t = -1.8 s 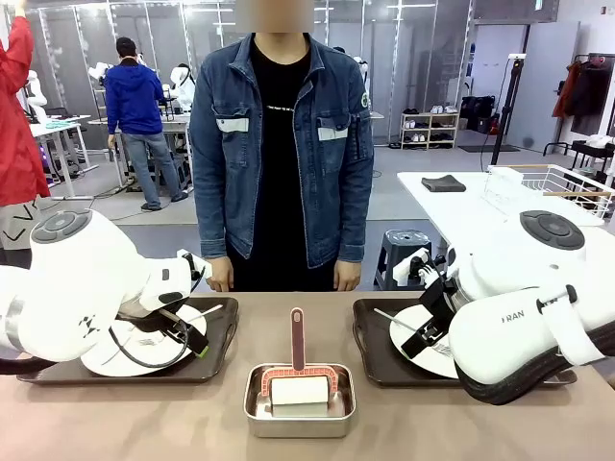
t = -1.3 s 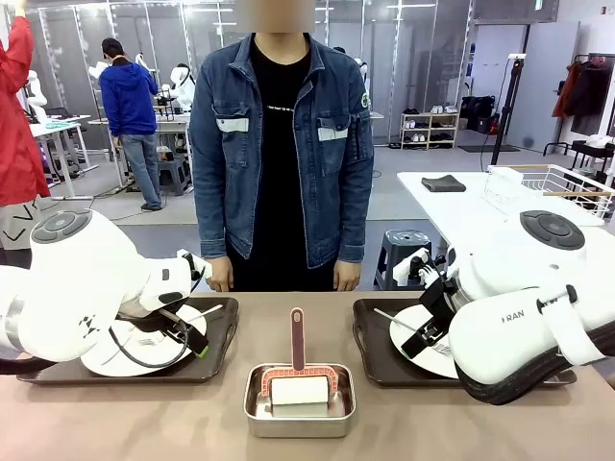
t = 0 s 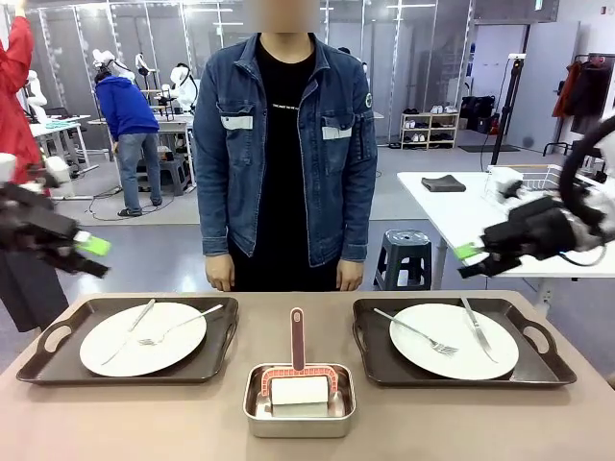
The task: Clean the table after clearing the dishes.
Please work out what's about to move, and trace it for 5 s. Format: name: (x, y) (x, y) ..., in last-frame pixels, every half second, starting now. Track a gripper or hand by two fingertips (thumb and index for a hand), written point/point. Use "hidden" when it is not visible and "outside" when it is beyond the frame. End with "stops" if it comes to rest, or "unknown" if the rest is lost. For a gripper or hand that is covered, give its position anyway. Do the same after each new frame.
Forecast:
dark brown tray: (134, 341) (134, 341) (134, 341) (134, 341) (134, 341) (145, 333) (263, 287) (361, 240) (434, 205) (456, 209) (466, 207)
white plate: (143, 339) (143, 339) (143, 339) (143, 339) (143, 339) (154, 331) (267, 281) (361, 235) (433, 202) (455, 205) (465, 205)
silver knife: (130, 330) (130, 330) (130, 330) (130, 330) (130, 330) (138, 323) (248, 279) (346, 236) (424, 205) (449, 208) (459, 207)
silver fork: (179, 326) (179, 326) (179, 326) (179, 326) (179, 326) (186, 317) (282, 269) (362, 228) (424, 199) (449, 202) (459, 202)
hand on the left: (233, 284)/(228, 292) (239, 284)/(234, 292) (240, 284)/(236, 292) (201, 280)/(193, 289) (112, 287)/(96, 300) (91, 299)/(76, 307) (187, 278)/(178, 287) (320, 246)/(312, 256) (435, 221)/(427, 230) (464, 223)/(458, 233) (470, 217)/(465, 226)
hand on the right: (338, 285)/(344, 292) (344, 285)/(349, 292) (351, 285)/(355, 292) (327, 279)/(331, 286) (256, 289)/(262, 304) (240, 296)/(247, 305) (301, 252)/(312, 257) (351, 214)/(360, 217) (386, 187)/(393, 189) outside outside
robot's left gripper: (108, 255)/(109, 274) outside outside outside outside outside outside outside (18, 226)/(17, 238) (184, 275)/(180, 256) (197, 299)/(196, 276)
robot's right gripper: (457, 274)/(453, 254) (567, 295)/(573, 264) outside stops

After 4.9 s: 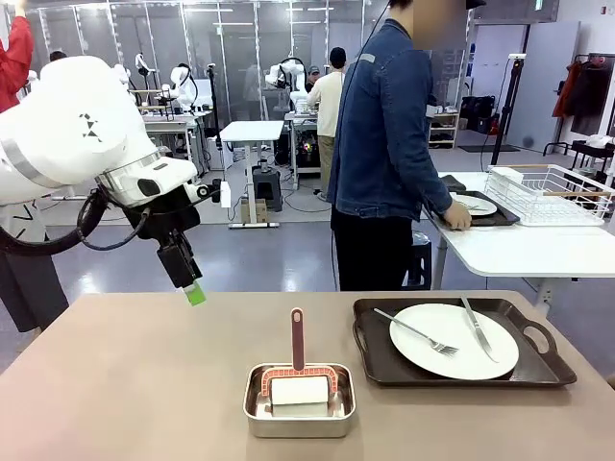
pink lint roller: (299, 371) (299, 371) (299, 371) (299, 371) (299, 371) (299, 371) (299, 372) (290, 369) (248, 348) (205, 327) (204, 321)
silver knife: (459, 207) (459, 207) (459, 206) (459, 206) (457, 184) (460, 155) (464, 149) (465, 146) (486, 154) (506, 163) (507, 170)
dark gray cloth: (443, 183) (443, 183) (443, 183) hidden hidden (460, 143) (465, 148) (466, 143) (464, 145) (462, 146) hidden
hand on the left: (470, 219)/(464, 229) (472, 208)/(467, 218) (471, 198)/(465, 204) (463, 202)/(457, 208) (471, 183)/(463, 191) (470, 154)/(466, 165) (459, 147)/(457, 159) (461, 146)/(460, 157) (485, 146)/(483, 157) (509, 147)/(506, 156) (487, 173)/(480, 180)
robot's left gripper: (198, 302)/(197, 278) (197, 295)/(196, 272) (265, 293)/(270, 269) (282, 298)/(286, 282) (297, 325)/(301, 311) (300, 347)/(301, 341) (301, 344)/(301, 344) (301, 340)/(302, 337) (245, 268)/(240, 266) (183, 291)/(175, 294) (188, 289)/(180, 291)

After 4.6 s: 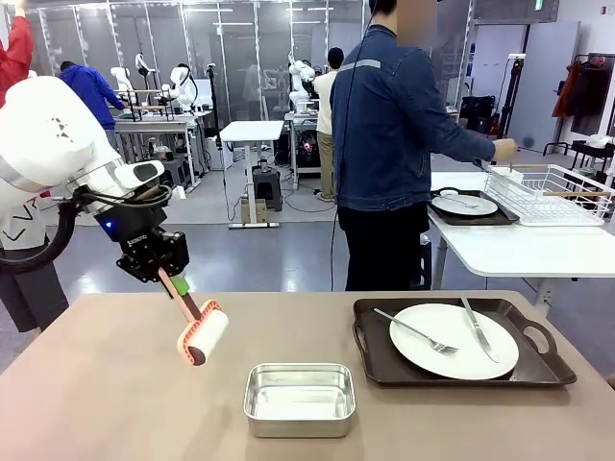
pink lint roller: (197, 323) (206, 320) (216, 326) (210, 338) (178, 340) (110, 342) (67, 343) (38, 310) (30, 304) (31, 309) (93, 283)
white plate: (465, 205) (465, 205) (465, 205) (465, 205) (465, 205) (465, 205) (465, 205) (465, 205) (465, 205) (465, 205) (452, 197)
silver knife: (510, 164) (506, 171) (504, 176) stops
silver fork: (459, 202) (459, 202) (459, 203) (459, 171) (469, 160) (467, 157) (458, 148) (486, 156) (504, 167) stops
dark gray cloth: (461, 146) hidden hidden (460, 164) (474, 162) (470, 158) (457, 153) (455, 142) hidden hidden (444, 167)
hand on the left: (514, 147)/(510, 156) (480, 179)/(472, 186) (463, 199)/(453, 206) (463, 164)/(458, 174) (475, 154)/(464, 163) (470, 151)/(465, 161) (462, 145)/(460, 155) (493, 147)/(489, 156) (495, 161)/(490, 171) (479, 188)/(475, 199) (468, 202)/(464, 212)
robot's left gripper: (184, 293)/(176, 296) (190, 287)/(181, 290) (201, 300)/(194, 305) (194, 317)/(188, 322) (165, 321)/(159, 327) (89, 322)/(82, 327) (44, 322)/(35, 326) (23, 286)/(12, 289) (15, 279)/(3, 282) (17, 282)/(6, 284) (56, 254)/(46, 254)

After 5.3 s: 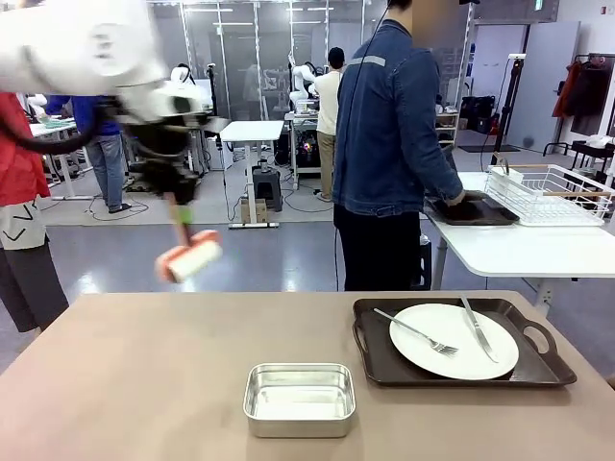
pink lint roller: (187, 247) (248, 302) (266, 330) (269, 347) (280, 363) (288, 367) stops
white plate: (433, 186) (457, 182) (470, 179) (470, 178) (465, 177) (484, 167) (518, 148) (577, 148) (576, 174) stops
dark gray cloth: (445, 159) (467, 162) (471, 172) (461, 171) (465, 164) (463, 164) (459, 167) (440, 173) hidden hidden (438, 177)
hand on the left: (462, 194)/(455, 203) (456, 181)/(451, 191) (466, 169)/(459, 182) (463, 169)/(459, 182) (458, 169)/(455, 182) (477, 163)/(472, 176) (512, 151)/(505, 162) (578, 138)/(576, 149) (583, 149)/(589, 157) (574, 160)/(583, 164) (498, 194)/(494, 205)
robot's left gripper: (186, 220)/(179, 217) (272, 261)/(272, 255) (266, 295)/(269, 290) (267, 308)/(269, 303) (283, 332)/(284, 327) (294, 338)/(295, 333) (293, 339)/(293, 334) (292, 344)/(292, 335) (286, 336)/(287, 322) (285, 330)/(286, 312) (287, 332)/(287, 313)

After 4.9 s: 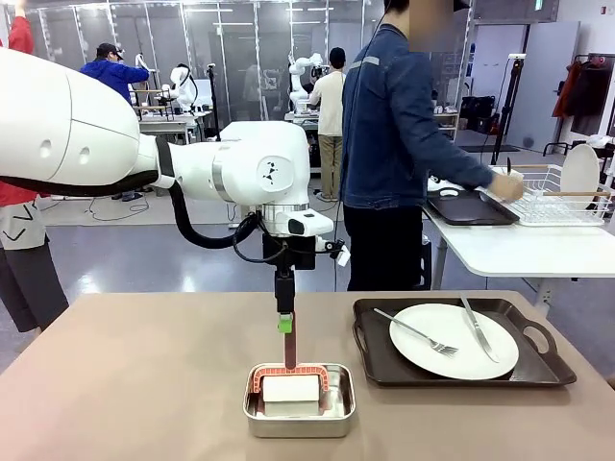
silver knife: (479, 330) (479, 330) (479, 330) (479, 330) (479, 330) (479, 330) (479, 330) (479, 330) (479, 330) (479, 330) (467, 323)
hand on the left: (522, 184)/(519, 196) (422, 225)/(414, 235) (411, 234)/(402, 244) (419, 229)/(408, 238) (385, 234)/(375, 242) (326, 248)/(320, 258) (282, 261)/(277, 269) (250, 275)/(246, 283) (261, 282)/(257, 291) (313, 287)/(308, 299) (345, 303)/(337, 319)
hand on the right: outside (431, 175)/(440, 170) (426, 179)/(433, 179) outside outside (398, 237)/(402, 243) (374, 258)/(377, 265) (361, 278)/(365, 286) (385, 283)/(391, 291) (453, 281)/(462, 291) (490, 294)/(504, 300)
robot's left gripper: (286, 332)/(287, 313) (287, 331)/(287, 312) (252, 282)/(247, 277) (99, 257)/(101, 273) outside outside stops

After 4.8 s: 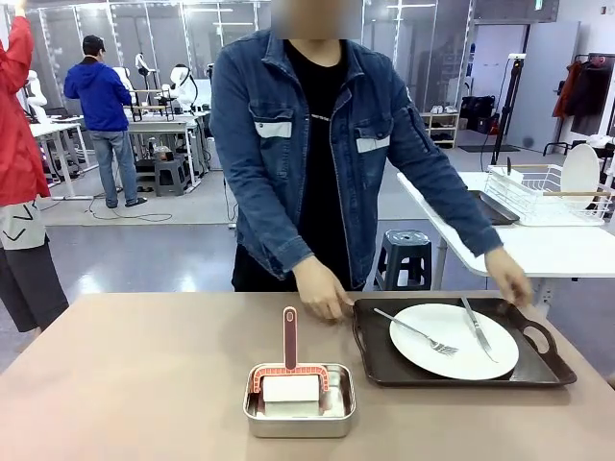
dark brown tray: (458, 342) (434, 331) (388, 304) (396, 264) (407, 220) (415, 195) (437, 200) (454, 204) (465, 206) stops
white plate: (454, 341) (432, 328) (391, 299) (398, 260) (407, 217) (416, 192) (439, 197) (455, 201) (465, 204) stops
silver knife: (479, 330) (451, 313) (398, 282) (397, 248) (400, 210) (408, 187) (433, 193) (449, 197) (460, 200) stops
silver fork: (418, 332) (399, 325) (365, 303) (379, 265) (396, 223) (410, 197) (437, 203) (458, 208) (474, 210) (479, 210) (480, 209)
hand on the left: (351, 302)/(339, 318) (337, 304)/(333, 322) (308, 302)/(311, 317) (338, 271)/(334, 282) (373, 234)/(363, 241) (407, 204)/(399, 212) (440, 208)/(432, 216) (455, 214)/(448, 222) (466, 214)/(460, 224) (476, 200)/(471, 209) (482, 202)/(484, 212)
hand on the right: (509, 296)/(523, 305) (460, 291)/(477, 291) (386, 262)/(398, 261) (374, 233)/(385, 232) (367, 203)/(377, 201) (373, 181)/(382, 180) outside outside outside outside outside
robot's right gripper: outside outside outside outside outside (513, 234)/(504, 216) (381, 253)/(368, 261) (362, 291)/(351, 307) (363, 280)/(352, 295) (330, 283)/(325, 301) (308, 298)/(307, 314)

